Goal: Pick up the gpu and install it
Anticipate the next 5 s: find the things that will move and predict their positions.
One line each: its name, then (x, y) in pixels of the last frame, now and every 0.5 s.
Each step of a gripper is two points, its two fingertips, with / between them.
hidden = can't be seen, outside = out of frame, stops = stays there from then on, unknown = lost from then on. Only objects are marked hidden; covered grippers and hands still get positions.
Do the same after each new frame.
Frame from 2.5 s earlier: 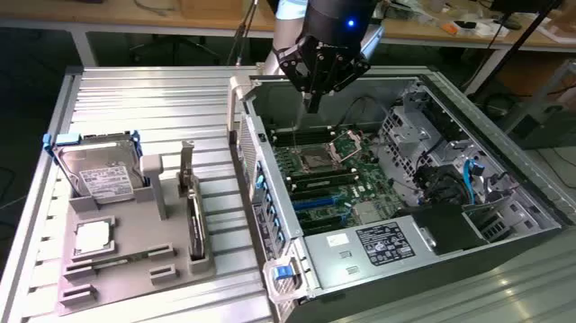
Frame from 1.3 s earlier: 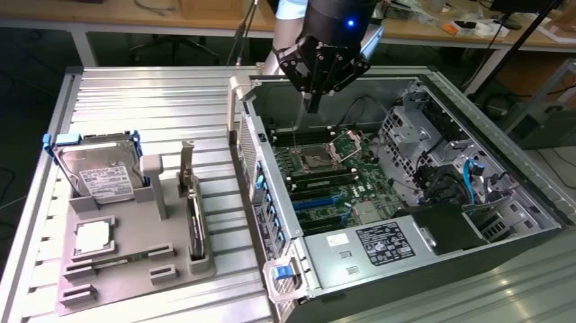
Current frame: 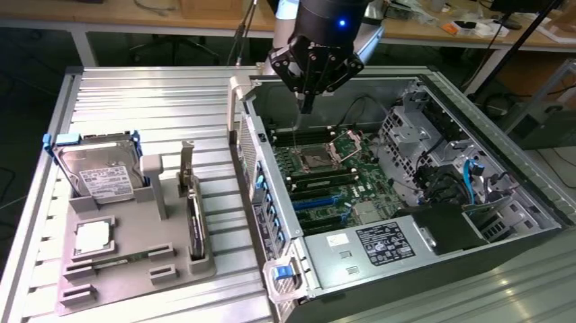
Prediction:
gripper: (304, 108)/(304, 108) (304, 108)/(304, 108) (303, 108)/(303, 108) (302, 109)/(301, 109) (299, 109)/(299, 109) (296, 109)/(295, 109) (294, 109)/(294, 109) (292, 109)/(291, 109) (289, 109)/(288, 109) stops

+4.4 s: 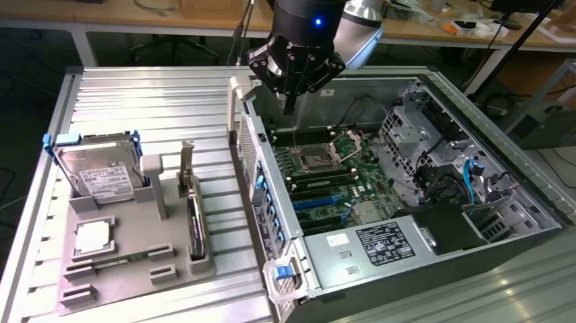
gripper: (286, 109)/(286, 109) (285, 110)/(284, 110) (283, 110)/(283, 110) (283, 110)/(282, 110) (282, 110)/(282, 110) (279, 111)/(279, 111) (278, 112)/(278, 112) (277, 112)/(276, 112) (275, 112)/(275, 112) (273, 112)/(273, 112) (270, 113)/(269, 113)

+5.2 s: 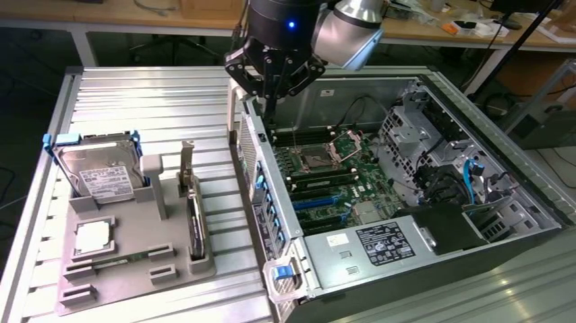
gripper: (268, 113)/(268, 113) (265, 113)/(265, 113) (262, 114)/(262, 114) (260, 114)/(259, 114) (257, 114)/(257, 114) (255, 114)/(255, 114) (253, 114)/(253, 114) (251, 115)/(251, 115) (249, 115)/(249, 115) stops

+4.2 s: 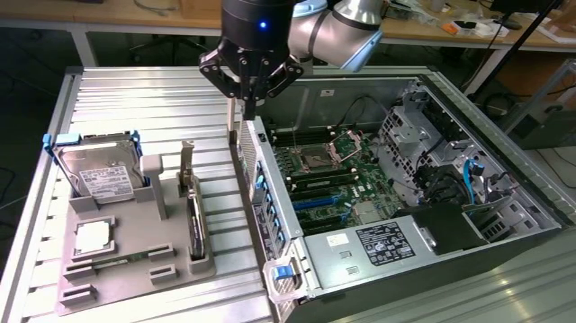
gripper: (249, 115)/(248, 115) (247, 115)/(246, 115) (244, 115)/(244, 115) (242, 115)/(242, 115) (240, 116)/(240, 116) (238, 116)/(238, 116) (236, 116)/(235, 116) (234, 116)/(233, 116) (231, 116)/(230, 116) (228, 117)/(227, 117) (224, 117)/(223, 117)

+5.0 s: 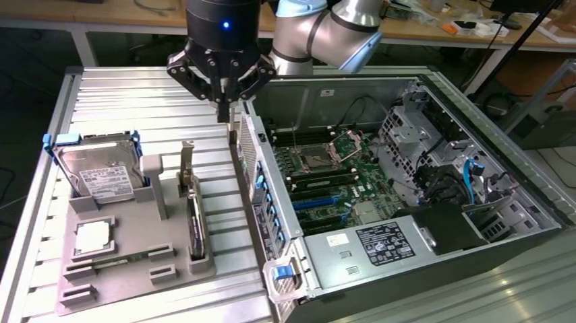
gripper: (224, 117)/(223, 117) (219, 118)/(219, 118) (215, 118)/(214, 118) (211, 119)/(211, 119) (208, 119)/(207, 119) (203, 120)/(202, 120) (198, 121)/(197, 121) (193, 122)/(192, 122) (189, 124)/(188, 124) (186, 126)/(186, 126) (187, 132)/(186, 132)

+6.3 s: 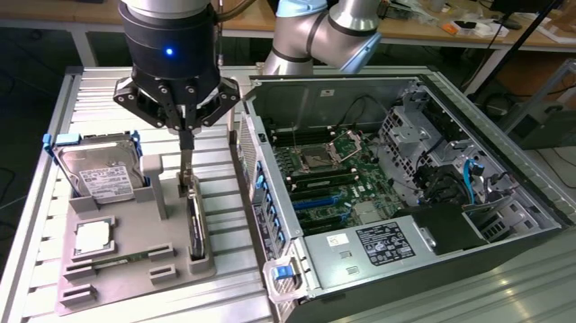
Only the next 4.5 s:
gripper: (188, 144)/(187, 144) (189, 147)/(188, 147) (191, 148)/(190, 148) (191, 148)/(191, 148) (191, 148)/(191, 148) (193, 148)/(188, 149) (203, 148)/(178, 149) (211, 146)/(169, 148) stops

